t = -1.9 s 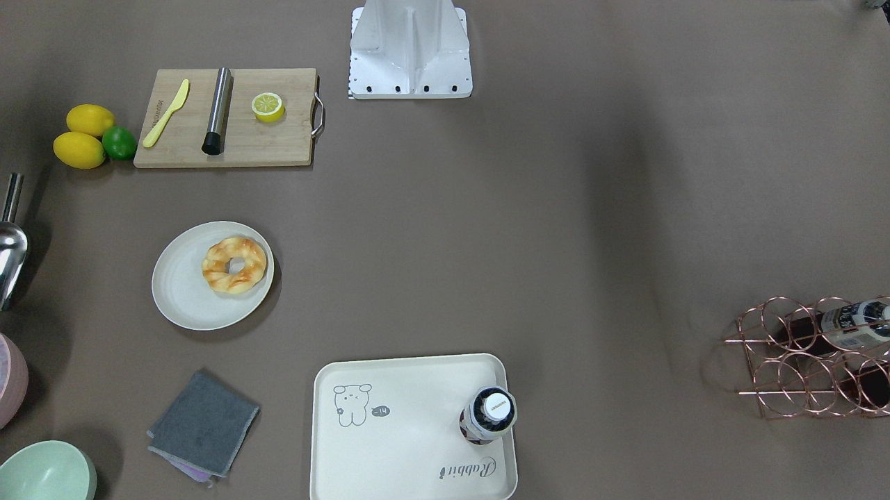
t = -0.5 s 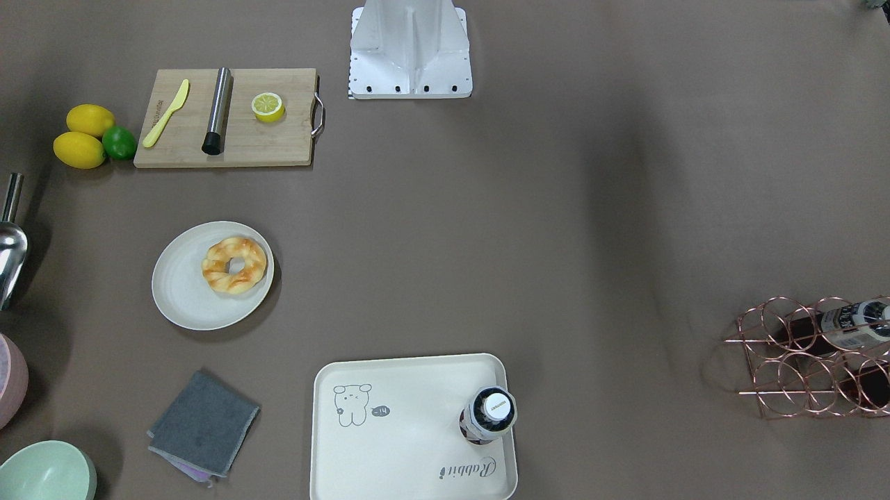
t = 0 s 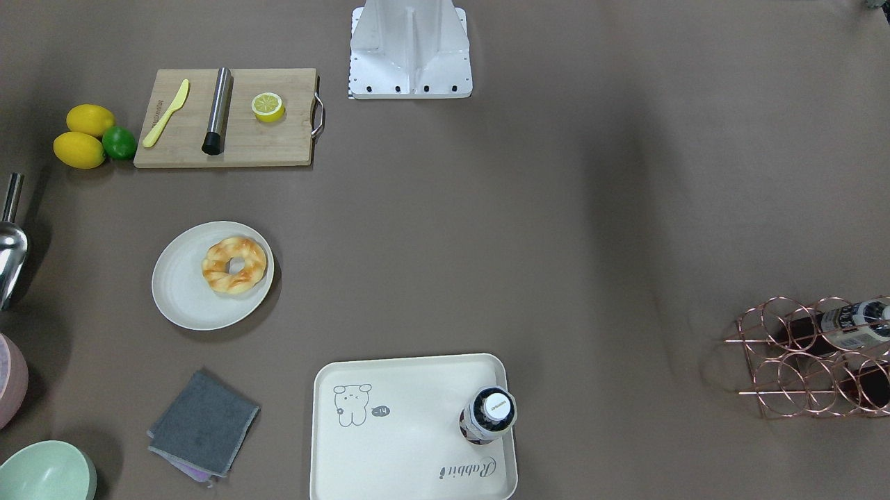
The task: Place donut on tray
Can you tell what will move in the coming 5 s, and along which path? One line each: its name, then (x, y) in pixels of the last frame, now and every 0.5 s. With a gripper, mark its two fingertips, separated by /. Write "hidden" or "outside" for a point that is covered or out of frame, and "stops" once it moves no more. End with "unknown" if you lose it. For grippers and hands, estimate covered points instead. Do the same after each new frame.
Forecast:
white round plate: (213, 275) (213, 275) (213, 275) (213, 275) (213, 275) (213, 275) (214, 275) (216, 275) (229, 278) (254, 280) (280, 289)
golden donut: (235, 265) (235, 265) (235, 265) (235, 265) (235, 265) (235, 265) (236, 265) (238, 266) (250, 275) (276, 275) (303, 282)
black robot gripper: outside outside outside (40, 198)/(44, 206) (100, 228)/(105, 234) (160, 258)/(166, 263) (165, 268)/(170, 273) (167, 276)/(169, 281) (169, 278)/(172, 282) (189, 282)/(192, 286) (212, 292)/(215, 295)

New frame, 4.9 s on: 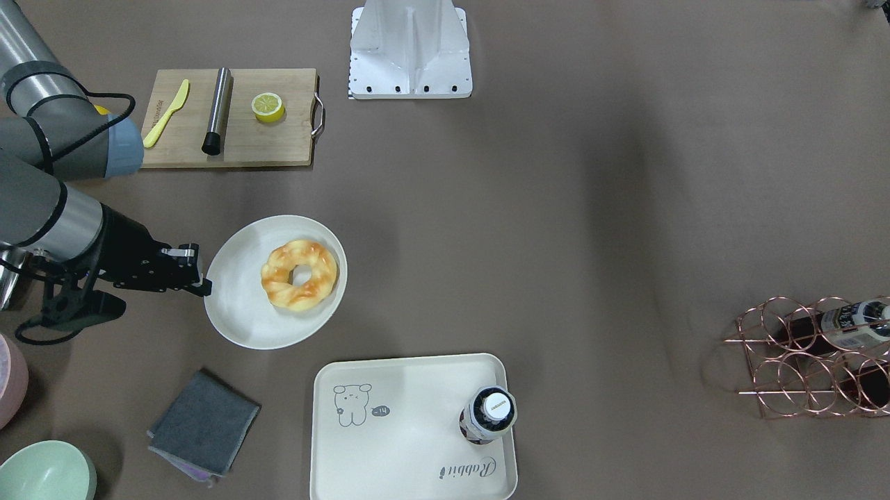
white round plate: (275, 282) (309, 335) (342, 387) (361, 398) (365, 407) (366, 417) (367, 427) stops
golden donut: (299, 275) (332, 328) (364, 380) (382, 393) (386, 403) (388, 414) (389, 424) stops
black robot gripper: (206, 286)/(210, 289) (249, 333)/(250, 336) (293, 380)/(291, 383) (319, 386)/(315, 389) (326, 391)/(322, 394) (329, 397)/(325, 401) (327, 401)/(323, 405) (300, 387)/(298, 390) (272, 373)/(273, 376) (205, 345)/(207, 348) (93, 300)/(94, 304)

